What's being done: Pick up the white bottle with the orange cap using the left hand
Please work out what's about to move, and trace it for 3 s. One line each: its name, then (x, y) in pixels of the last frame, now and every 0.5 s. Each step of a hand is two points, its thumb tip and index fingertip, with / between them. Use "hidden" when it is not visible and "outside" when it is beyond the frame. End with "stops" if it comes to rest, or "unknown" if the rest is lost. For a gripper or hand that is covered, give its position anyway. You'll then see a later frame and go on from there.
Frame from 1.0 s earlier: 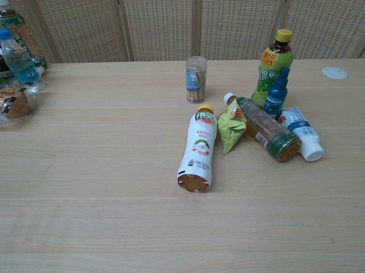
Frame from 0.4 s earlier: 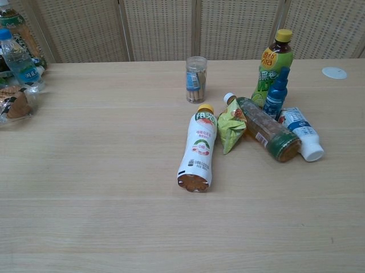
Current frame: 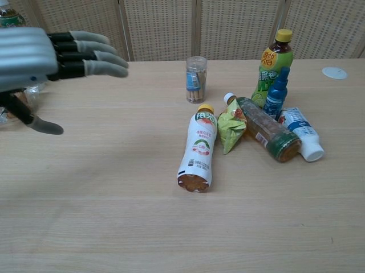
white bottle with orange cap: (198, 150) (198, 150) (198, 150) (199, 150) (202, 140) (200, 94) (191, 14)
green snack bag: (232, 125) (232, 125) (232, 125) (231, 125) (231, 125) (233, 130) (234, 133)
five-fingered robot hand: (62, 131)/(127, 73) (121, 151)/(192, 128) (154, 161)/(224, 149) (178, 170)/(242, 164) (186, 161)/(231, 153) (188, 133)/(223, 118) outside

